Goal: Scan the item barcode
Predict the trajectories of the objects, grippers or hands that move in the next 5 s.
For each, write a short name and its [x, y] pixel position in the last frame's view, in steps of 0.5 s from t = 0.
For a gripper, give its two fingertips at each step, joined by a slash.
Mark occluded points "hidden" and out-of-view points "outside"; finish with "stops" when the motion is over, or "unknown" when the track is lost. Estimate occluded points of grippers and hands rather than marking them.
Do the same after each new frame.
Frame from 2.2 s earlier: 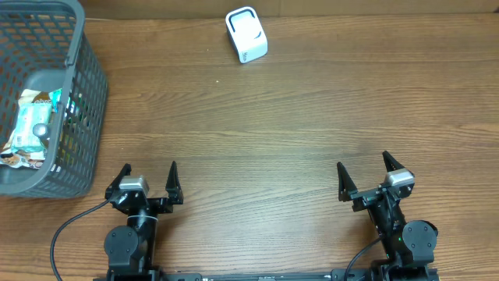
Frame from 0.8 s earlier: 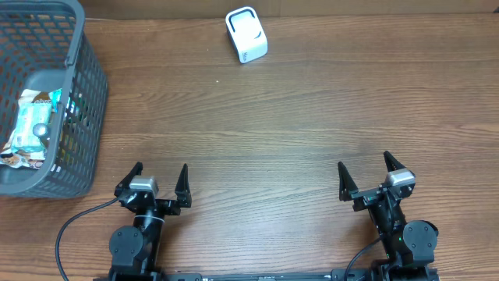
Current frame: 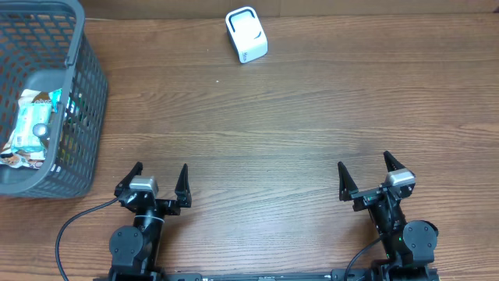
robot's left gripper: [141, 164]/[182, 166] [141, 164]/[182, 166] [141, 164]/[182, 166] [141, 164]/[182, 166] [141, 164]/[182, 166] [141, 164]/[182, 166] [151, 160]/[191, 169] [134, 153]/[183, 166] [153, 142]/[189, 149] [155, 139]/[160, 139] [138, 141]/[156, 138]
robot's right gripper: [342, 163]/[382, 152] [342, 163]/[382, 152] [342, 163]/[382, 152] [342, 163]/[382, 152] [342, 163]/[382, 152] [342, 162]/[382, 152] [333, 169]/[368, 155] [343, 155]/[381, 144] [339, 131]/[376, 133] [335, 121]/[368, 129] [354, 117]/[391, 134]

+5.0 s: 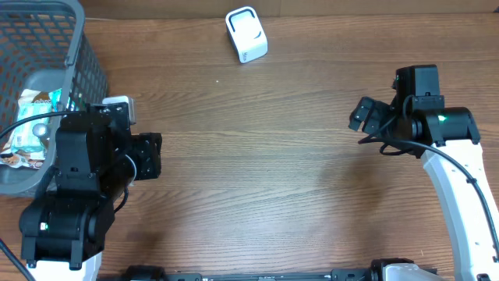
yellow bottle with silver cap: [53, 137] [53, 137] [53, 137] [53, 137] [53, 137] [53, 137] [52, 137] [44, 132] [26, 117] [42, 99] [108, 74]
robot's left gripper: [138, 141]/[156, 138] [128, 137]/[154, 133] [38, 83]/[85, 70] outside/[28, 69] outside/[35, 104] [33, 150]/[67, 128] [41, 144]/[60, 131] [41, 145]/[62, 131] [44, 142]/[57, 134] outside outside
robot's right gripper: [354, 117]/[391, 134] [364, 114]/[402, 132] [392, 115]/[429, 140] stops

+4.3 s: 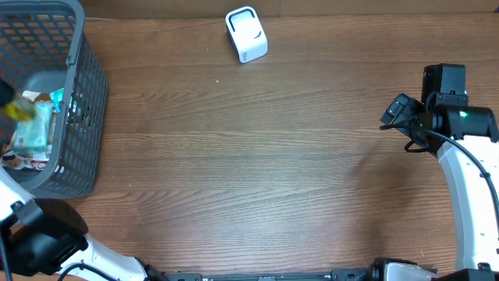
yellow bottle with silver cap: [16, 108] [82, 84] [148, 59] [214, 34] [270, 72] [310, 110] [319, 127] [318, 130] stops
robot's left gripper: outside/[10, 93] outside outside [196, 31]/[209, 32] [270, 65]/[282, 67] [313, 98]/[325, 98] [317, 116]/[330, 115] [314, 119]/[329, 119] [313, 123]/[330, 123] [312, 124]/[332, 124] [309, 131]/[324, 131]

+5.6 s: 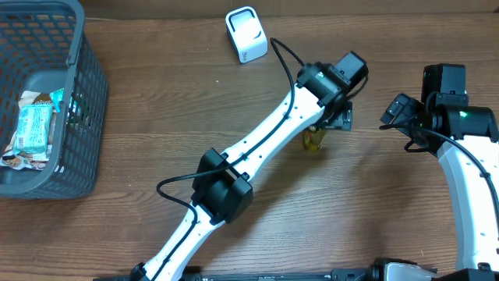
robot's left gripper: [299, 121]/[337, 121] [258, 68]/[300, 63] [127, 24]/[176, 14] outside/[45, 25] [7, 91]/[48, 67] [45, 112]/[80, 92] [48, 117]/[82, 96] [42, 111]/[76, 87] [37, 107]/[67, 84] [53, 120]/[84, 98] [55, 119]/[84, 98]

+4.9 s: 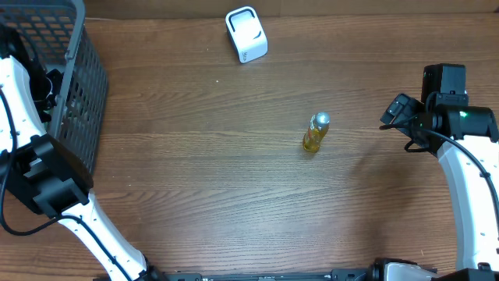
jar with green lid: [69, 105] [69, 105] [66, 104] [66, 104] [34, 75] [59, 50] [143, 83] [226, 117] [259, 137] [266, 147] [269, 151]
robot's left gripper: [55, 119]/[84, 98] [47, 115]/[78, 92] [63, 119]/[91, 101] [69, 117]/[86, 106] [19, 80]/[39, 64] [39, 62]/[63, 44] [154, 78]/[180, 71] [221, 110]/[245, 109] [251, 139]/[273, 140] [256, 147]/[277, 147] [253, 151]/[287, 152]

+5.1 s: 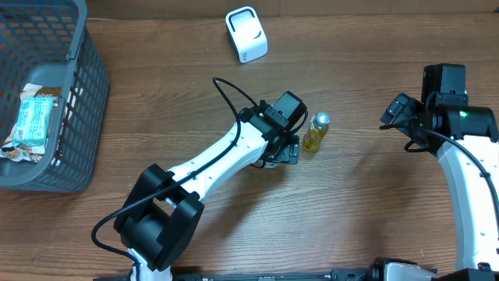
jar with green lid: [269, 151] [269, 151] [269, 151] [269, 151] [269, 151] [269, 151] [269, 151] [276, 152] [283, 154] stops
small teal tissue packet: hidden [271, 146] [271, 146] [270, 146] [269, 146] [249, 145] [234, 151] [247, 159] [255, 162] [252, 163] [247, 166]
robot's left gripper: [250, 152]/[287, 154] [253, 136]/[290, 139] [256, 142]/[277, 143] [257, 145]/[272, 146] [264, 146]/[266, 146] [246, 143]/[246, 143] [230, 149]/[230, 149] [241, 154]/[242, 154] [261, 162]/[261, 162] [248, 163]/[250, 163] [230, 158]/[250, 162]

